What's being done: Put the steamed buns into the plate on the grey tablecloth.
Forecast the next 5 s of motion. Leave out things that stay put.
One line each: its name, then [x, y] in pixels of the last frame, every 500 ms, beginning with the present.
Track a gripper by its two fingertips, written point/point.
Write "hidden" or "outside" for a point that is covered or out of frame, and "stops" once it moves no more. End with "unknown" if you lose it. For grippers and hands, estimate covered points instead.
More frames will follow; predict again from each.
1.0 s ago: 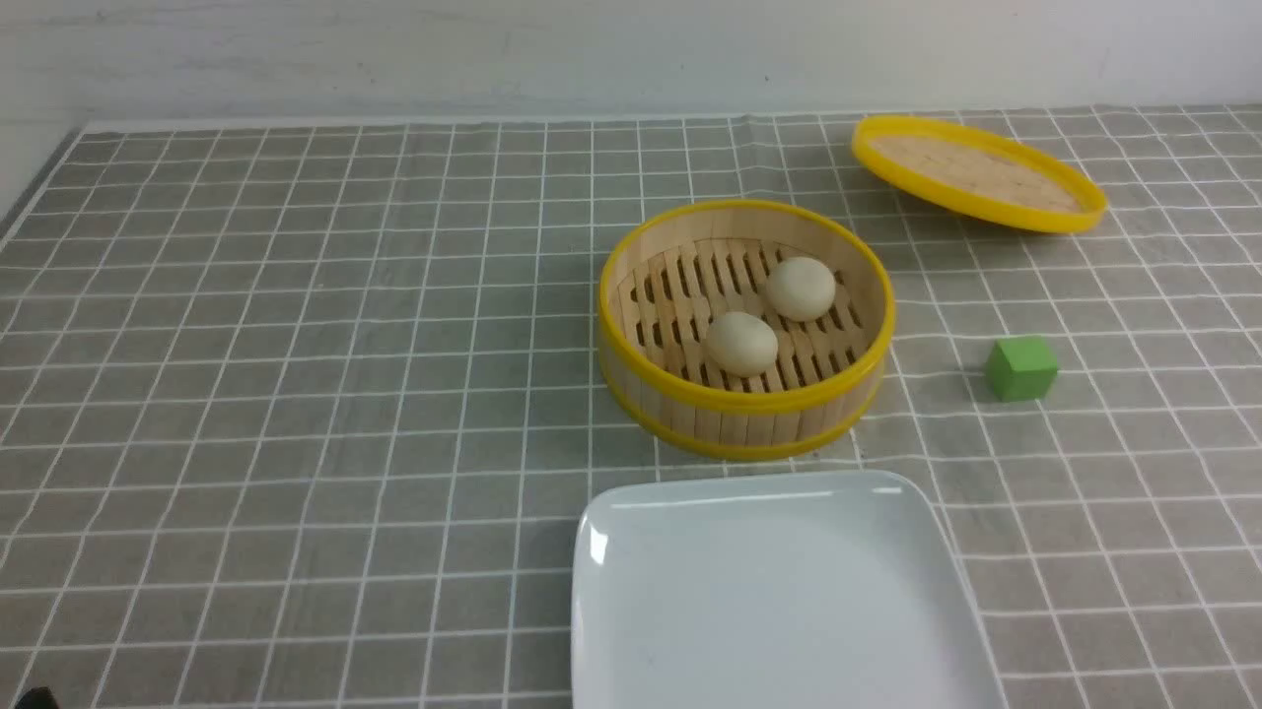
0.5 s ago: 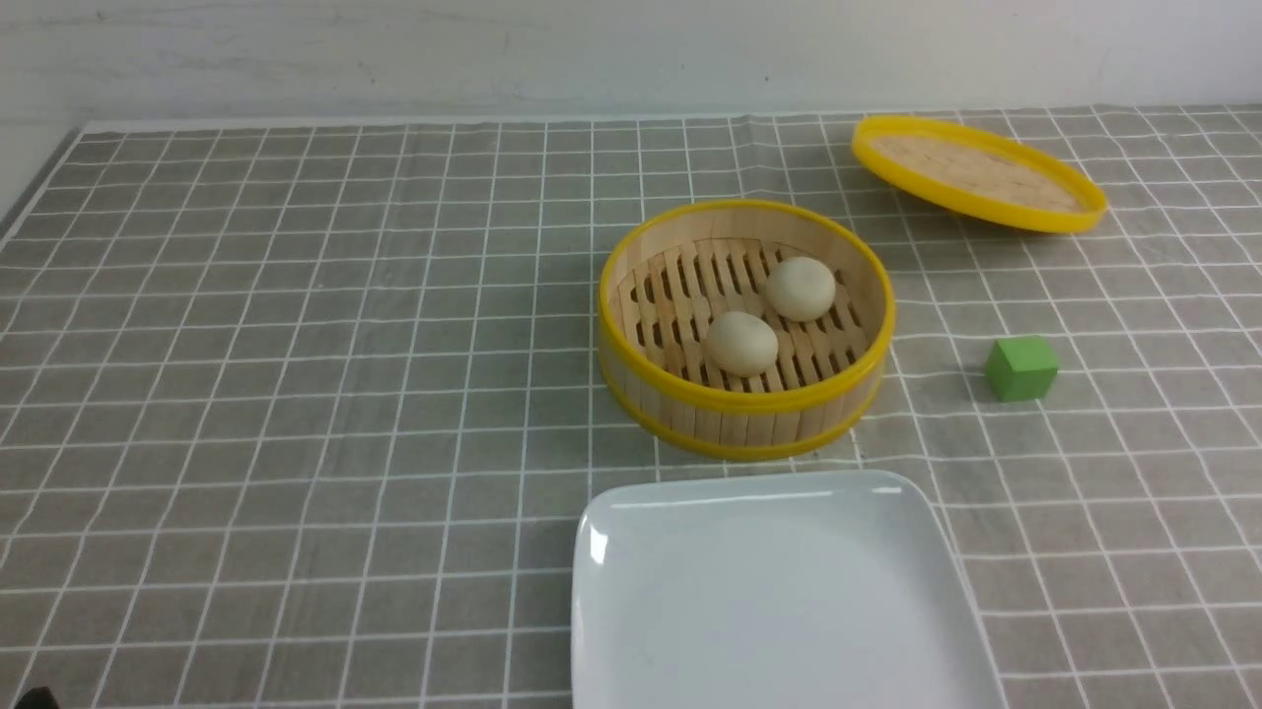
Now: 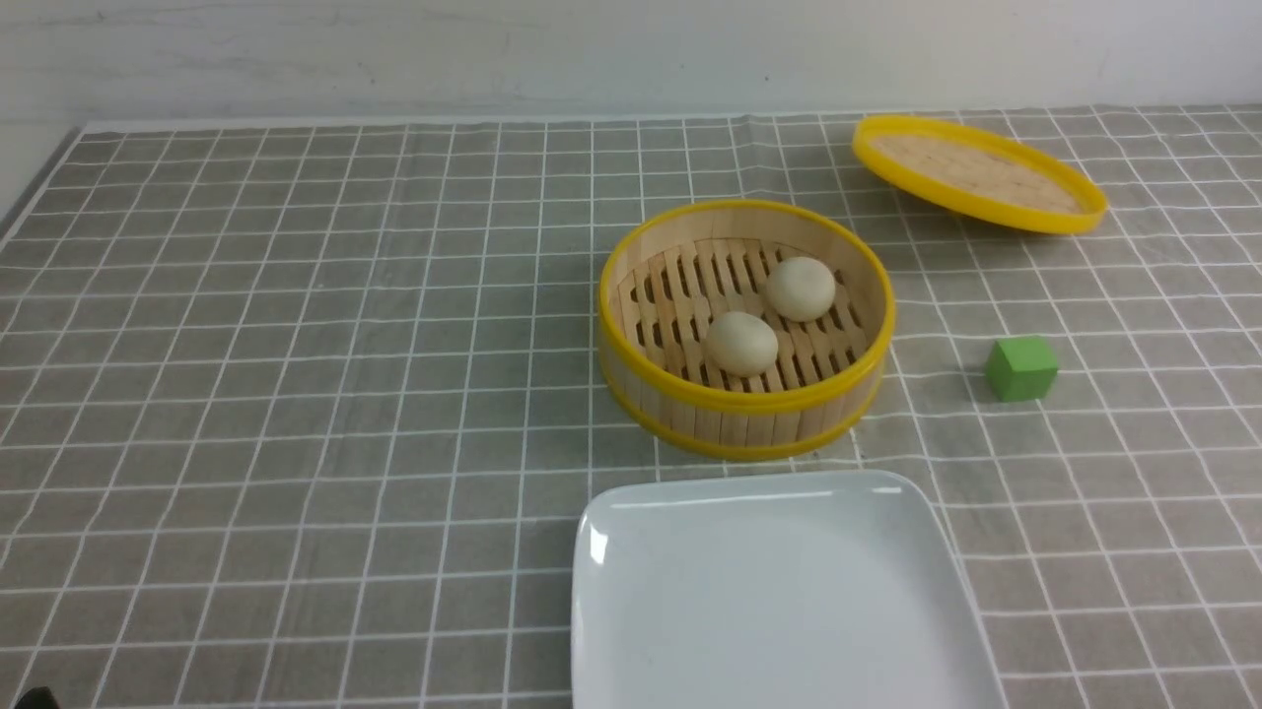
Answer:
white steamed bun: [741, 345] [741, 345] [741, 345] [741, 345] [746, 348] [753, 351] [788, 393] [810, 562] [819, 633] stops
robot's right gripper: outside outside outside outside [806, 379]/[857, 363] [735, 365]/[768, 354] [850, 213]/[855, 212] [829, 638]/[853, 626] [789, 406]/[875, 368] [767, 299]/[820, 286] [852, 181]/[858, 179]

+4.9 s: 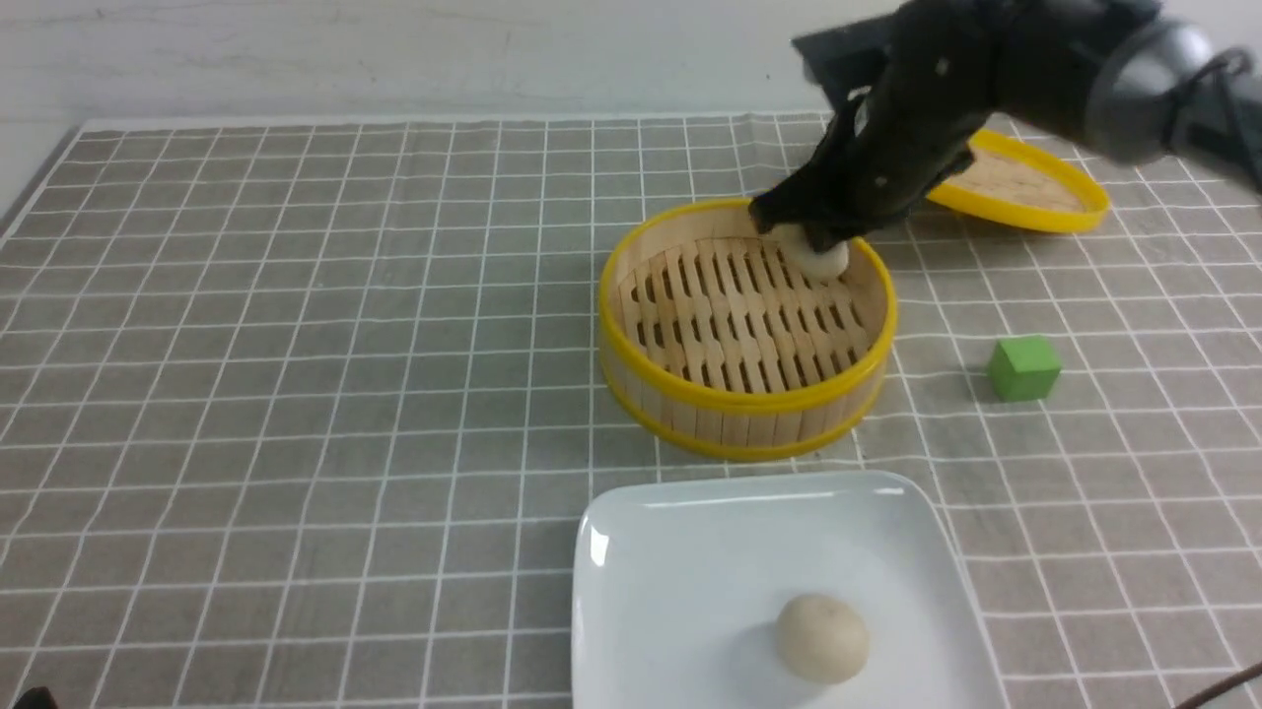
white steamed bun: [812, 246] [807, 364] [707, 484] [607, 603] [627, 573] [634, 561] stops
robot's right gripper: [822, 231]/[828, 229] [811, 370]/[817, 368] [737, 618]/[776, 594] [877, 506]/[913, 480] outside outside outside outside outside outside outside

